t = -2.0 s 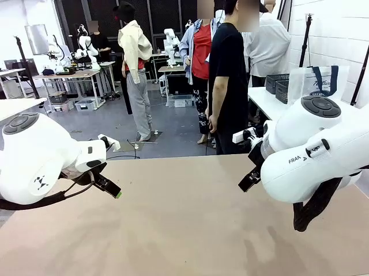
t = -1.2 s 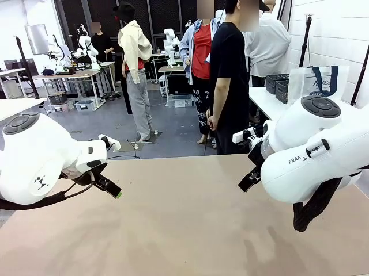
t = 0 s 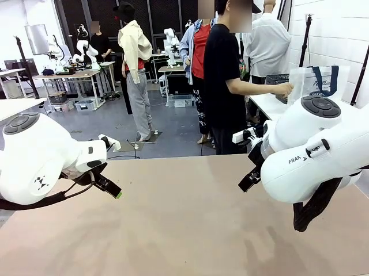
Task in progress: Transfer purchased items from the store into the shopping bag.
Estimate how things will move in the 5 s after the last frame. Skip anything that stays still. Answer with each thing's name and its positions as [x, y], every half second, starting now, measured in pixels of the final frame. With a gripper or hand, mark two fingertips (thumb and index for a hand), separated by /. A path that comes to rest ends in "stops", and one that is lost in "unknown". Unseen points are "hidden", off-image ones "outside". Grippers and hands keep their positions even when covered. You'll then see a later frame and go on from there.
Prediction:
translucent shopping bag with blue handles: [318, 91] [308, 92] [292, 95] [251, 106] [218, 124] [198, 150] [187, 167] [184, 172] stops
hand on the left: [292, 86]/[291, 92] [281, 84]/[281, 89] [265, 83]/[266, 89] [233, 89]/[232, 96] [206, 97]/[204, 106] [188, 111]/[186, 120] [172, 129]/[170, 139] [167, 135]/[165, 146] [168, 134]/[167, 144] [166, 142]/[164, 148] [167, 141]/[164, 147]
hand on the right: outside outside [258, 95]/[258, 104] [245, 104]/[244, 114] [233, 123]/[232, 133] [219, 145]/[223, 158] [206, 158]/[211, 175] [210, 158]/[216, 172] [224, 146]/[230, 154] [237, 148]/[243, 153] [239, 147]/[243, 153]
robot's left gripper: [117, 197]/[99, 186] [117, 197]/[99, 186] [117, 197]/[99, 186] [117, 197]/[99, 186] [117, 197]/[99, 186] [117, 197]/[99, 186] [117, 197]/[99, 186] [117, 197]/[99, 186] [117, 197]/[99, 186] [118, 198]/[99, 186] [127, 187]/[109, 180]
robot's right gripper: [261, 174]/[243, 188] [261, 174]/[243, 188] [261, 174]/[243, 188] [261, 174]/[243, 188] [261, 174]/[243, 188] [261, 174]/[243, 188] [261, 174]/[243, 188] [261, 174]/[243, 188] [261, 174]/[243, 188] [261, 174]/[242, 187] [250, 167]/[230, 177]

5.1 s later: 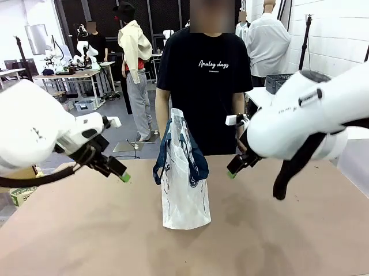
dark gray plastic basket: [301, 91] [301, 91] [301, 91] [301, 91] [301, 91] [301, 91] [301, 91] [301, 88] [301, 85] [299, 82] [298, 88]
hand on the left: [168, 140]/[165, 147] [169, 139]/[166, 146] [196, 133]/[195, 139] [224, 126]/[224, 132] [251, 120]/[254, 125] [270, 107]/[274, 113] [288, 94]/[295, 100] [295, 88]/[302, 95] [294, 85]/[301, 94] [293, 81]/[299, 90] [287, 85]/[295, 94]
hand on the right: [239, 147]/[243, 153] [234, 144]/[238, 150] outside outside outside outside [274, 91]/[280, 98] [273, 90]/[279, 96] [272, 89]/[278, 94] outside outside
robot's left gripper: [126, 180]/[109, 175] [135, 143]/[117, 142] [143, 134]/[125, 133] [156, 136]/[135, 141] [164, 119]/[141, 128] [170, 115]/[146, 126] [173, 125]/[148, 135] [174, 130]/[148, 139] [176, 135]/[151, 143] [176, 140]/[150, 146] [170, 142]/[154, 147]
robot's right gripper: [250, 164]/[230, 173] [236, 127]/[219, 135] [226, 116]/[209, 125] [224, 116]/[204, 122] [218, 110]/[197, 115] [205, 108]/[182, 110] [198, 111]/[174, 114] [203, 123]/[179, 126] [207, 131]/[183, 133] [206, 134]/[182, 136] [202, 138]/[188, 139]

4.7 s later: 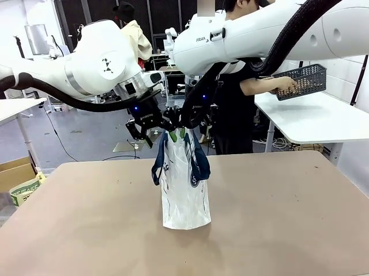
translucent shopping bag with blue handles: [184, 172] [183, 170] [182, 165] [180, 160] [178, 155] [175, 151] [176, 157] stops
dark gray plastic basket: [299, 82] [298, 92] [288, 113] [279, 134] [282, 155] [292, 171] [296, 181] stops
brown spiral notebook: hidden hidden hidden [270, 144] [275, 155] [282, 169] [285, 179] [285, 179] [281, 178] [275, 161] [270, 147]
roll of clear tape: hidden hidden hidden [284, 153] [292, 168] [304, 189] [308, 202] stops
yellow and black screwdriver: hidden hidden hidden [270, 159] [276, 173] [283, 194] [289, 206] stops
red-handled screwdriver: hidden hidden hidden hidden hidden [312, 192] [318, 202] stops
hand on the left: [291, 81]/[298, 90] [284, 88]/[293, 97] [267, 101]/[272, 113] [251, 113]/[252, 129] [248, 127]/[247, 144] [253, 140]/[251, 158] [254, 150]/[252, 168] [253, 149]/[252, 168] [255, 149]/[251, 167] [259, 134]/[257, 156] [261, 121]/[262, 146]
hand on the right: outside outside outside [257, 114]/[264, 124] [262, 122]/[270, 132] [269, 134]/[277, 144] [269, 140]/[279, 151] [279, 159]/[302, 170] [281, 167]/[301, 173] [272, 147]/[288, 148] [267, 134]/[281, 135]
robot's left gripper: [175, 141]/[152, 147] [165, 143]/[154, 146] [146, 146]/[146, 146] [131, 146]/[131, 146] [127, 147]/[127, 147] [124, 145]/[123, 145] [138, 150]/[138, 150] [139, 148]/[138, 148] stops
robot's right gripper: [205, 135]/[183, 136] [201, 139]/[192, 140] [207, 139]/[207, 139] [222, 137]/[222, 137] [226, 133]/[226, 133] [223, 128]/[223, 128] [210, 135]/[210, 135] [214, 135]/[213, 135] [217, 135]/[217, 135] stops

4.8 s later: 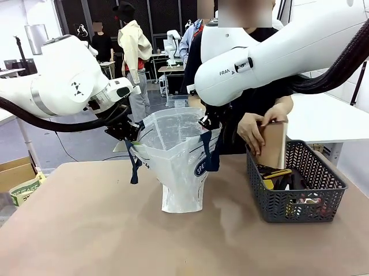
brown spiral notebook: [270, 144] [269, 150] [267, 156] [260, 150] [257, 145] [254, 136] [236, 121] [214, 105] [189, 97] [172, 110] [176, 134]
black stapler: [284, 185] [284, 185] [284, 185] [284, 185] [284, 185] [284, 183] [286, 173] [288, 161] [289, 154] hidden hidden
roll of clear tape: [308, 202] [308, 202] [308, 202] [303, 193] [296, 181] [295, 179] [296, 170] [297, 159] [298, 153] hidden hidden
hand on the left: [263, 118]/[264, 145] [258, 125]/[259, 147] [253, 131]/[254, 148] [247, 127]/[248, 142] [244, 124]/[244, 137] [243, 119]/[242, 131] [223, 109]/[224, 119] [199, 98]/[202, 105] [173, 88]/[172, 97] [157, 94]/[147, 107] [159, 114]/[150, 128]
hand on the right: [263, 124]/[276, 121] [272, 150]/[288, 156] [282, 177]/[301, 191] [276, 180]/[306, 192] [280, 176]/[310, 189] [281, 177]/[305, 188] [281, 166]/[304, 179] [282, 151]/[303, 168] [268, 128]/[279, 143] [245, 108]/[243, 116] outside

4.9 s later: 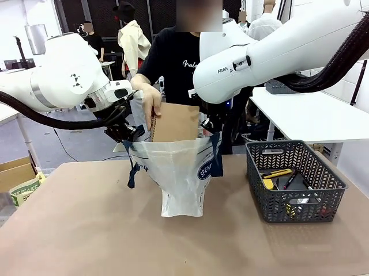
brown spiral notebook: [175, 131] [176, 145] [178, 159] [179, 172] hidden hidden hidden hidden hidden hidden hidden
yellow utility knife: [277, 174] [277, 174] [277, 174] [277, 174] [277, 174] [277, 174] hidden hidden hidden hidden [299, 185]
hand on the left: [159, 114]/[149, 129] [159, 110]/[151, 124] [158, 106]/[152, 118] [158, 102]/[153, 113] [174, 109]/[170, 116] [240, 117]/[237, 123] [267, 145]/[263, 152] [284, 178]/[279, 185] [284, 183]/[279, 191] [280, 181]/[275, 190] [275, 180]/[271, 188]
hand on the right: outside outside outside [152, 113]/[172, 132] [164, 86]/[167, 93] [251, 147]/[262, 158] [274, 165]/[285, 176] [280, 173]/[291, 182] [284, 178]/[298, 185] [288, 182]/[305, 188] [292, 187]/[312, 191]

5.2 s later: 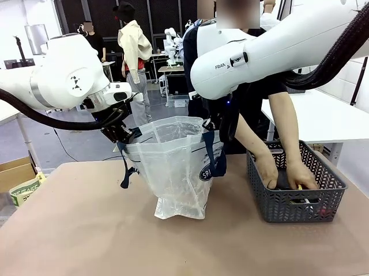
yellow utility knife: [299, 185] [303, 166] [302, 121] hidden hidden [183, 87] [178, 85] hidden hidden [175, 204] [175, 204]
black-handled scissors: [280, 189] [285, 183] [278, 144] [219, 117] [171, 98] [163, 110] hidden hidden hidden hidden hidden
black pen with red end: hidden [307, 171] [296, 125] hidden hidden hidden hidden hidden hidden hidden hidden
white marker with blue cap: [308, 202] [309, 181] [295, 131] [238, 113] [189, 99] [175, 97] [172, 95] hidden hidden hidden hidden
yellow and black screwdriver: [291, 200] [293, 197] [296, 174] [291, 177] [288, 179] stops
hand on the left: [276, 180]/[272, 189] [279, 178]/[274, 186] [271, 136]/[272, 150] [216, 112]/[216, 124] [171, 94]/[169, 106] [167, 102]/[158, 112] [164, 97]/[160, 116] [170, 95]/[166, 108] [176, 94]/[171, 101] [200, 90]/[204, 99] [247, 143]/[242, 152]
hand on the right: [293, 188]/[313, 191] [298, 174]/[313, 175] [297, 122]/[305, 131] [240, 110]/[246, 117] [192, 99]/[196, 106] [180, 97]/[183, 106] [175, 92]/[178, 101] [165, 116]/[171, 123] [155, 137]/[165, 144] [190, 102]/[197, 110] [244, 148]/[259, 154]
robot's right gripper: [223, 139]/[222, 140] [223, 139]/[222, 140] [223, 139]/[222, 140] [223, 139]/[222, 140] [222, 139]/[221, 139] [216, 136]/[216, 136] stops

